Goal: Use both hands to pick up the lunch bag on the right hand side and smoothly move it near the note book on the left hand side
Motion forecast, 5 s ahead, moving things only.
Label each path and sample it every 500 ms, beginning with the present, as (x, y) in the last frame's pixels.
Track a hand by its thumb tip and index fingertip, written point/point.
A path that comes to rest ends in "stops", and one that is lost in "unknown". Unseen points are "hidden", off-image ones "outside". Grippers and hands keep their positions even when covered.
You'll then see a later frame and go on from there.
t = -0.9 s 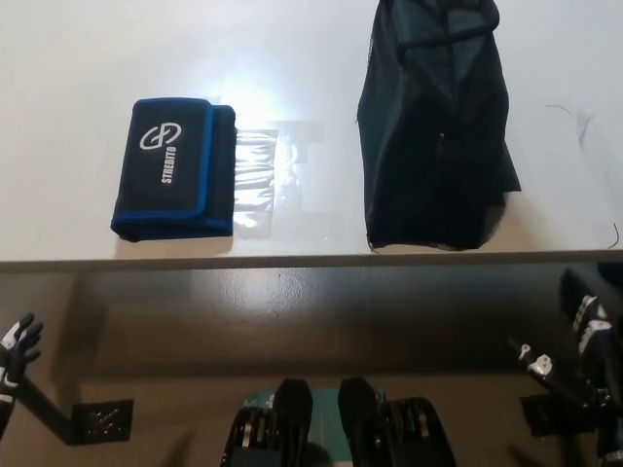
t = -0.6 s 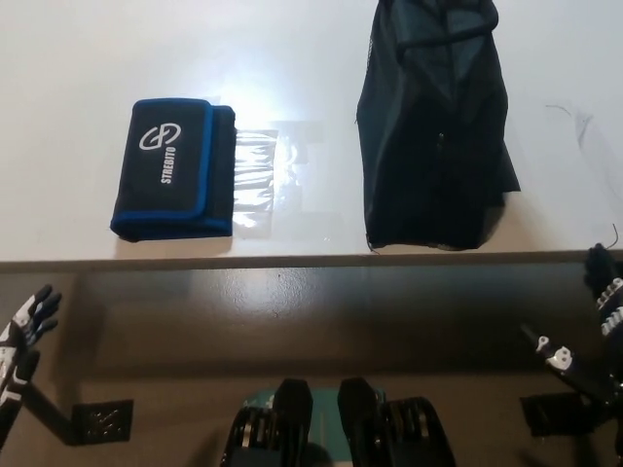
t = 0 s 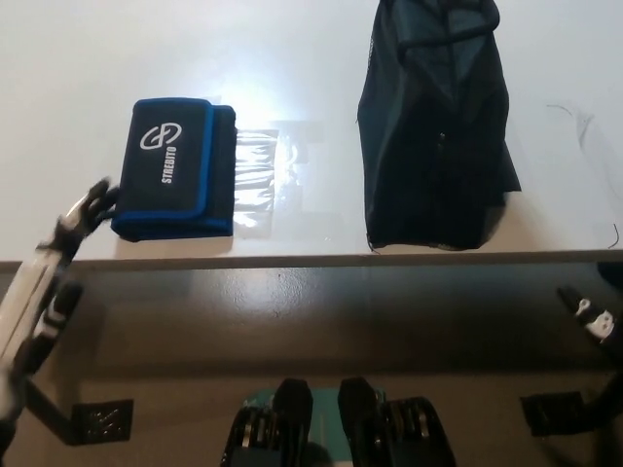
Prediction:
dark lunch bag: (435, 117) (435, 117) (435, 117) (435, 117) (438, 115) (430, 111) (414, 105) (385, 100) (350, 99) (321, 99) (293, 102)
left robot hand: (76, 285)/(106, 181) (152, 167)/(182, 72) (243, 58)/(272, 0) (324, 0)/(342, 0) (335, 24)/(344, 48) (363, 63)/(368, 77) (370, 74)/(372, 84) (338, 54)/(345, 59) (280, 52)/(294, 40) (235, 56)/(256, 34) (207, 55)/(232, 32)
right robot hand: (561, 289)/(621, 220) (583, 231)/(621, 156) (572, 162)/(621, 86) (546, 105)/(621, 26) (517, 72)/(591, 11) (500, 67)/(558, 20) (466, 72)/(508, 30) (418, 73)/(449, 35) (380, 72)/(412, 35) (345, 75)/(380, 39) (299, 77)/(346, 42)

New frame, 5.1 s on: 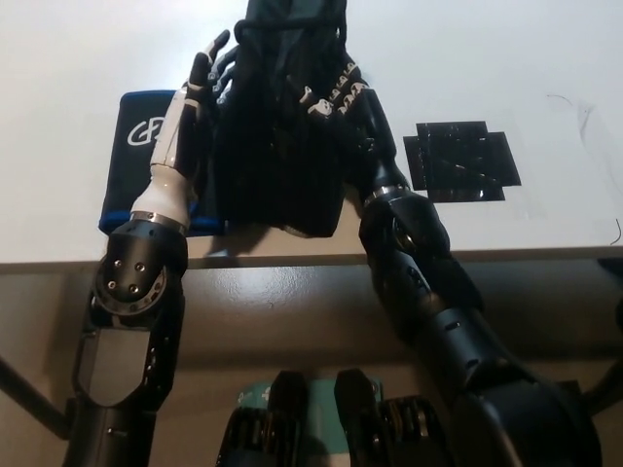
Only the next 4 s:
left robot hand: (201, 54)/(228, 32) (191, 54)/(217, 32) (131, 87)/(149, 60) (81, 133)/(92, 96) (21, 243)/(31, 187) outside outside outside outside
right robot hand: (290, 77)/(340, 43) (275, 80)/(329, 43) (356, 101)/(412, 36) (421, 134)/(492, 47) (491, 201)/(576, 108) (530, 281)/(615, 203) (527, 303)/(608, 230) (519, 308)/(595, 240) (517, 301)/(592, 230)

